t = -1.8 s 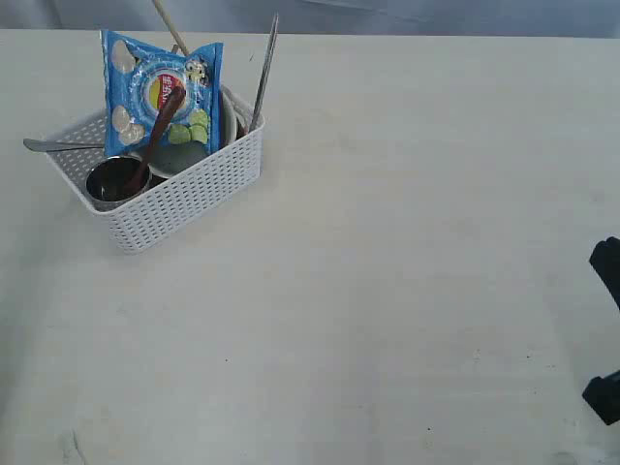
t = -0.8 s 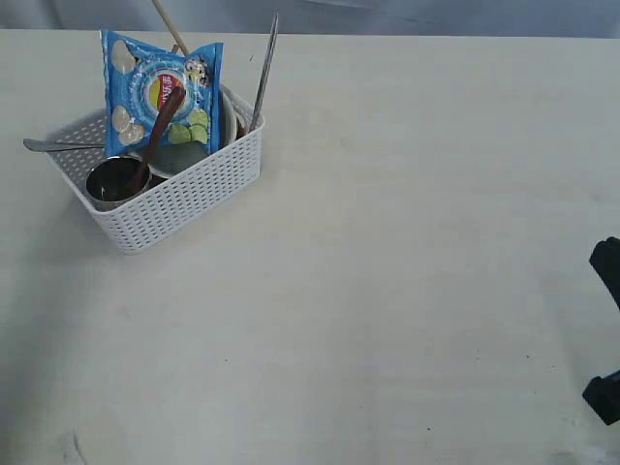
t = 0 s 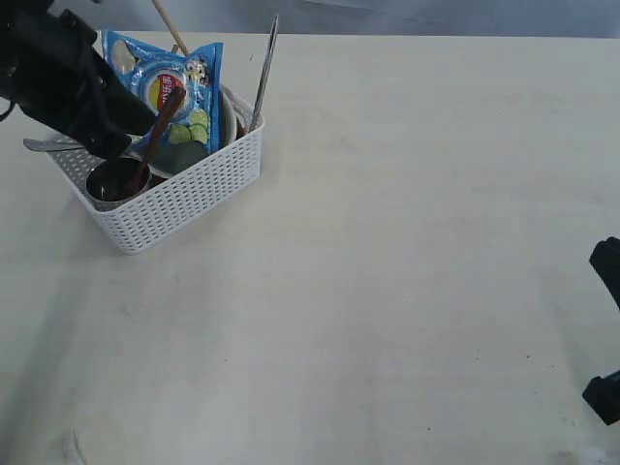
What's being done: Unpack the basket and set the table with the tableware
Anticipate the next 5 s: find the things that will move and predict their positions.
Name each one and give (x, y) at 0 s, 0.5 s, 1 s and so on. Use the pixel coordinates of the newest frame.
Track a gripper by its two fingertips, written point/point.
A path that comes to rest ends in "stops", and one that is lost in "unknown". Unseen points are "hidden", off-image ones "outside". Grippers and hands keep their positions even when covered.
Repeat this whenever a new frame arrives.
dark red wooden spoon: (154, 142) (154, 142) (154, 142) (154, 142) (154, 142) (154, 142) (153, 142) (154, 133) (169, 96) (283, 114) (418, 258)
robot's left gripper: (148, 122)/(148, 123) (151, 126)/(168, 156) (142, 106)/(167, 146) (142, 103)/(169, 143) (153, 125)/(179, 162) (152, 121)/(178, 157) (163, 133)/(169, 143) (167, 120)/(174, 129) (169, 51)/(178, 60) (297, 61)/(309, 68) (438, 215)/(452, 224)
robot's right gripper: (603, 251)/(603, 251) (603, 251)/(603, 251) (603, 251)/(603, 251) (603, 251)/(603, 251) (603, 251)/(603, 251) (603, 251)/(603, 251) (603, 251)/(603, 251) (603, 251)/(603, 251) (603, 251)/(603, 251) (603, 251)/(603, 251) (616, 231)/(616, 230)

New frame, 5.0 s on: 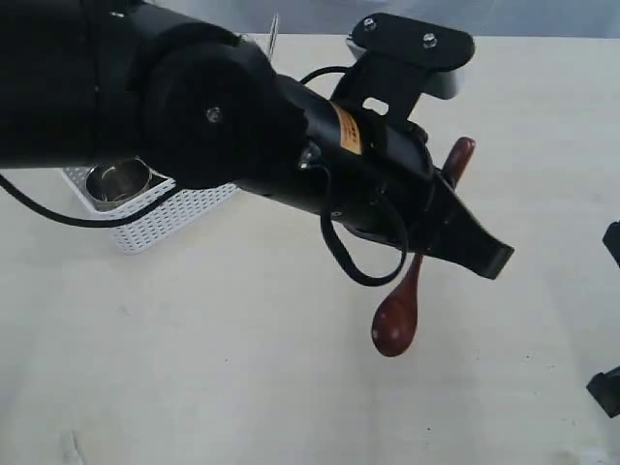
dark red wooden spoon: (418, 258) (448, 231) (443, 215) (437, 209) (439, 239) (490, 278) (505, 291) (521, 305) (531, 313) (520, 304) (514, 311)
robot's left gripper: (438, 215)/(452, 224) (466, 192)/(483, 199) (468, 191)/(484, 198) (451, 165)/(467, 169) (423, 201)/(438, 199) (510, 253)/(526, 251) (550, 281)/(567, 281) (540, 287)/(556, 287) (518, 267)/(534, 267) (507, 279)/(523, 278) (505, 279)/(521, 278)
robot's right gripper: (616, 231)/(616, 230) outside (576, 238)/(576, 238) (500, 278)/(509, 274) (586, 327)/(601, 316) outside outside stops

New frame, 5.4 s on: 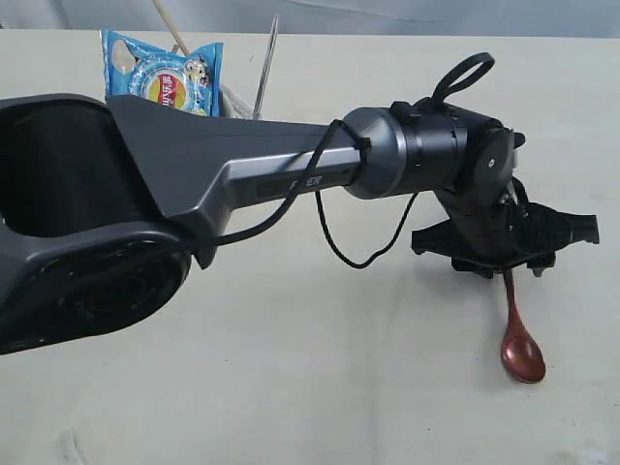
blue bag of chips: (161, 96) (161, 96) (161, 96) (161, 96) (161, 96) (161, 96) (161, 96) (161, 96) (161, 90) (161, 58) (165, 25)
robot's left gripper: (491, 277)/(539, 275) (466, 252)/(511, 249) (492, 154)/(493, 154) (337, 132)/(338, 133) (74, 7)/(74, 7) (83, 40)/(83, 40) (59, 28)/(59, 28) (77, 47)/(103, 52) (108, 67)/(126, 68) (124, 53)/(124, 53) outside
robot's right gripper: outside outside outside outside (586, 239)/(586, 239) (555, 247)/(555, 247) (558, 260)/(558, 260) (551, 271)/(551, 271) stops

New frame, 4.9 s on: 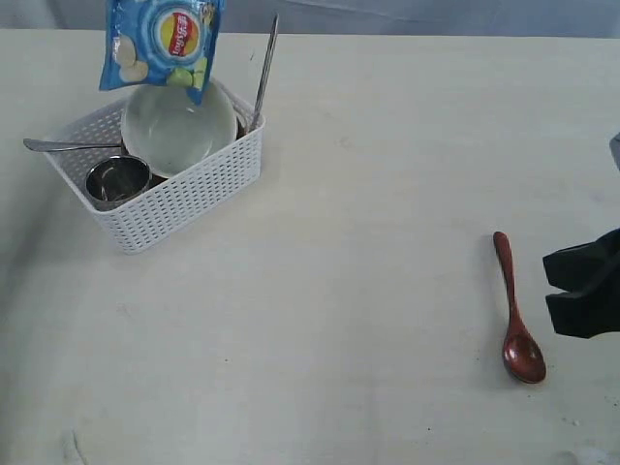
blue bag of chips: (161, 35) (219, 19) (385, 79) (486, 125) (490, 143) (476, 168) (471, 176) stops
robot's left gripper: outside outside (378, 20)/(378, 20) (472, 96)/(472, 96) (465, 121)/(465, 121) (443, 142)/(463, 128) (440, 143)/(466, 119) (453, 143)/(473, 113) (468, 49)/(468, 49) (400, 25)/(400, 25) (183, 13)/(183, 13)
robot's right gripper: (551, 271)/(551, 271) (591, 253)/(591, 253) outside outside outside outside outside outside outside outside outside

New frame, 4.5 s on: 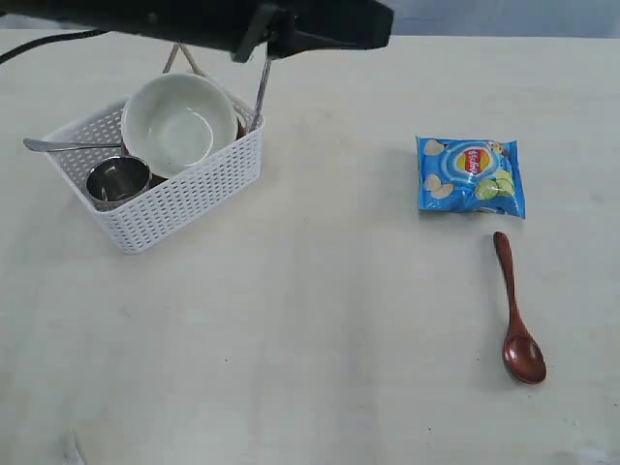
robot's left gripper: (386, 32)/(386, 32) (162, 1)/(162, 1) outside outside outside (137, 16)/(137, 16) (152, 12)/(196, 26) (116, 4)/(162, 24) outside/(59, 7) (208, 60)/(243, 86) (247, 55)/(277, 82)
robot's right gripper: outside outside (550, 148)/(550, 148) (537, 161)/(537, 161) (538, 176)/(538, 176) (539, 182)/(539, 182) (539, 183)/(539, 183) (541, 193)/(541, 193) (542, 203)/(542, 203) (545, 219)/(545, 219) (547, 225)/(547, 225)

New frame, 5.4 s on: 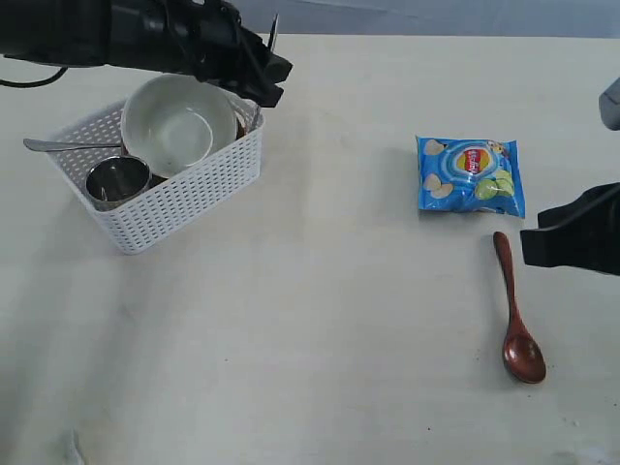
steel table knife: (263, 85) (261, 85) (261, 85) (259, 70) (242, 25) (274, 63) (252, 291) (234, 325) (220, 305) (215, 307) (205, 318)
white perforated basket: (160, 171) (160, 171) (159, 170) (155, 161) stops
robot's left gripper: (259, 47)/(288, 73) (264, 58)/(290, 81) (276, 66)/(283, 72) (279, 60)/(282, 62) outside outside (290, 224)/(292, 225) (266, 261)/(268, 260) (247, 244)/(248, 243) (236, 258)/(238, 257) (232, 264)/(234, 263)
robot's right gripper: (547, 226)/(547, 226) (547, 226)/(547, 226) (547, 226)/(547, 226) (547, 226)/(547, 226) (547, 226)/(547, 226) (570, 212)/(570, 212) (593, 195)/(593, 195) (593, 197)/(593, 197) (594, 207)/(594, 207) stops

